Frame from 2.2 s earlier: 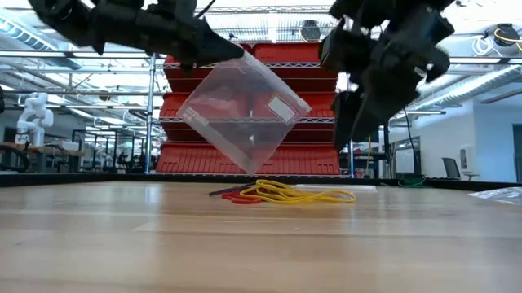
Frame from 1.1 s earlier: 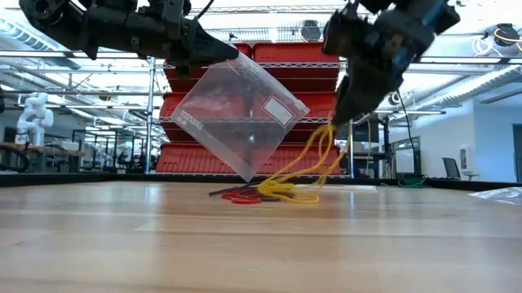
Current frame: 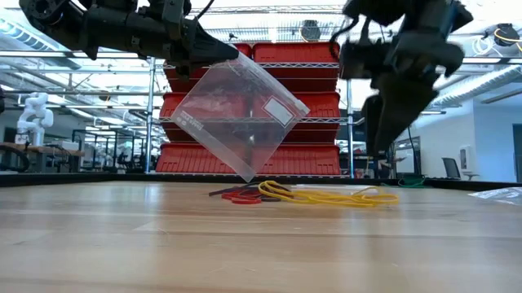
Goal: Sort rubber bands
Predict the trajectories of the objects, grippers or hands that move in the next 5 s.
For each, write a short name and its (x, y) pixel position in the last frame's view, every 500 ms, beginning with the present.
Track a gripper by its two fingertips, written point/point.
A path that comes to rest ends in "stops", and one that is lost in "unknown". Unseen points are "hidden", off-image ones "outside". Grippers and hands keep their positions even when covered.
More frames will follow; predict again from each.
yellow rubber band: (344, 196) (344, 197) (344, 196) (344, 196) (350, 179) (344, 144) (324, 84) (318, 71) (325, 102) (330, 133) (330, 169)
yellow rubber band: (344, 199) (344, 199) (344, 199) (344, 199) (343, 192) (344, 174) (325, 123) (314, 113) (315, 146) (325, 176) (366, 194)
robot's right gripper: (376, 150)/(370, 156) (366, 190)/(366, 191) (372, 180)/(373, 181) (371, 185)/(374, 188) (366, 164)/(366, 164) (350, 87)/(350, 87) (322, 6)/(322, 6) outside (323, 22)/(323, 22) (348, 57)/(348, 57) (409, 142)/(409, 142)

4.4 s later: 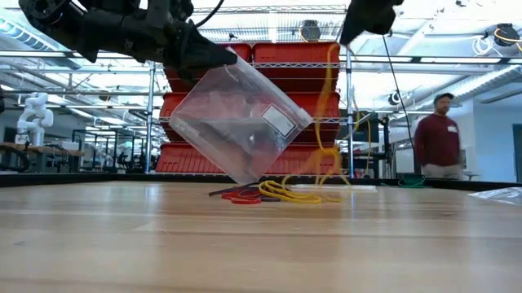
clear plastic zip bag: (240, 117) (239, 118) (238, 118) (238, 118) (238, 118) (240, 121) (240, 121) (239, 120) (244, 109) (255, 87) (255, 86)
yellow rubber band: (330, 126) (330, 162) (330, 197) (330, 197) (333, 196) (321, 175) (313, 123) (308, 62) (301, 22) (292, 11) (287, 4)
yellow rubber band: (316, 173) (358, 190) (400, 208) (400, 208) (398, 208) (393, 206) stops
robot's left gripper: (236, 61)/(236, 61) (237, 62)/(237, 62) (237, 61)/(237, 61) (237, 62)/(237, 62) (237, 63)/(237, 63) (236, 66)/(236, 66) (236, 65)/(236, 65) (236, 65)/(236, 65) (239, 42)/(239, 42) (243, 22)/(243, 22) (243, 22)/(243, 22)
robot's right gripper: (342, 43)/(342, 43) (394, 136)/(394, 136) (443, 152)/(435, 159) (328, 157)/(326, 162) (316, 200)/(312, 199) (308, 170)/(308, 170) (308, 85)/(308, 85) outside outside outside outside

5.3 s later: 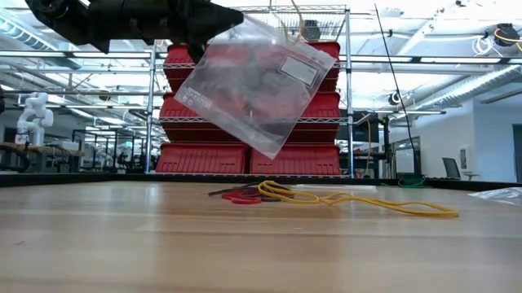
yellow rubber band: (286, 4) (282, 2) (283, 3) (277, 2) (279, 3) (274, 3) (276, 2) (276, 2) (274, 2) (274, 2) (278, 1)

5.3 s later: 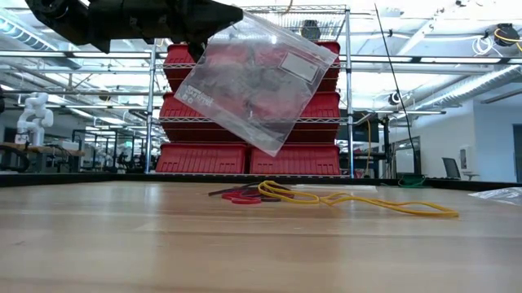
yellow rubber band: (279, 1) (276, 2) (276, 2) (279, 2) (280, 3) (279, 7) (278, 17) (278, 26) (284, 33) (290, 41) (289, 44)
robot's right gripper: outside outside outside outside outside outside outside (268, 19)/(268, 19) (272, 26)/(272, 26) (274, 31)/(274, 31) (271, 17)/(271, 17)

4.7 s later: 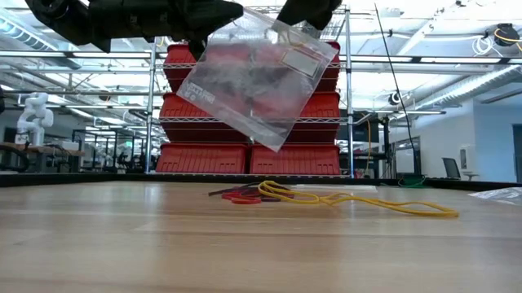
clear plastic zip bag: (259, 77) (259, 79) (253, 84) (247, 89) (244, 97) (253, 111) (260, 99) (272, 99) (273, 98) (288, 96) (293, 100)
yellow rubber band: (292, 44) (287, 44) (282, 52) (278, 61) (275, 74) (280, 90) (292, 81) (297, 81) (297, 86) (308, 78) (301, 125)
robot's left gripper: (243, 12)/(243, 12) (243, 14)/(243, 14) (243, 15)/(243, 15) (244, 28)/(244, 28) (244, 32)/(244, 32) (264, 56)/(264, 56) (268, 38)/(268, 38) (279, 51)/(279, 51) (286, 43)/(286, 43) stops
robot's right gripper: (274, 29)/(274, 29) (272, 17)/(272, 17) (272, 24)/(272, 24) (266, 41)/(266, 41) (261, 61)/(261, 66) (278, 73)/(280, 85) (298, 54)/(298, 67) (296, 57)/(296, 65) (299, 74)/(299, 80) (297, 47)/(297, 60) (308, 19)/(306, 34)

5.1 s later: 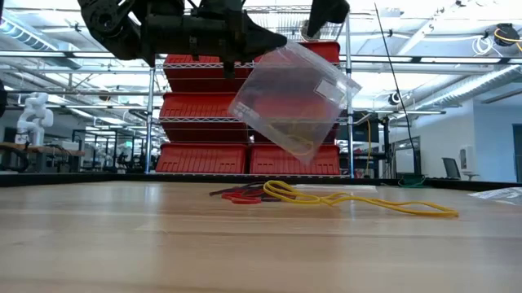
clear plastic zip bag: (294, 101) (295, 99) (269, 108) (259, 119) (255, 123) (256, 123) (257, 122) (257, 121) stops
yellow rubber band: (299, 134) (299, 135) (272, 142) (263, 151) stops
robot's left gripper: (287, 42)/(287, 42) (285, 38)/(285, 38) (256, 49)/(256, 49) (250, 77)/(250, 77) (250, 70)/(250, 70) (250, 69)/(250, 69) (250, 68)/(250, 68) (250, 64)/(250, 64) (250, 62)/(250, 62) stops
robot's right gripper: (312, 22)/(309, 36) (332, 35)/(332, 35) (321, 65)/(321, 65) (352, 125)/(353, 129) (350, 161)/(352, 169) (363, 203)/(365, 202) (383, 194)/(384, 193) (366, 199)/(374, 199) (360, 189)/(361, 189) (341, 176)/(359, 184) (380, 204)/(381, 204)

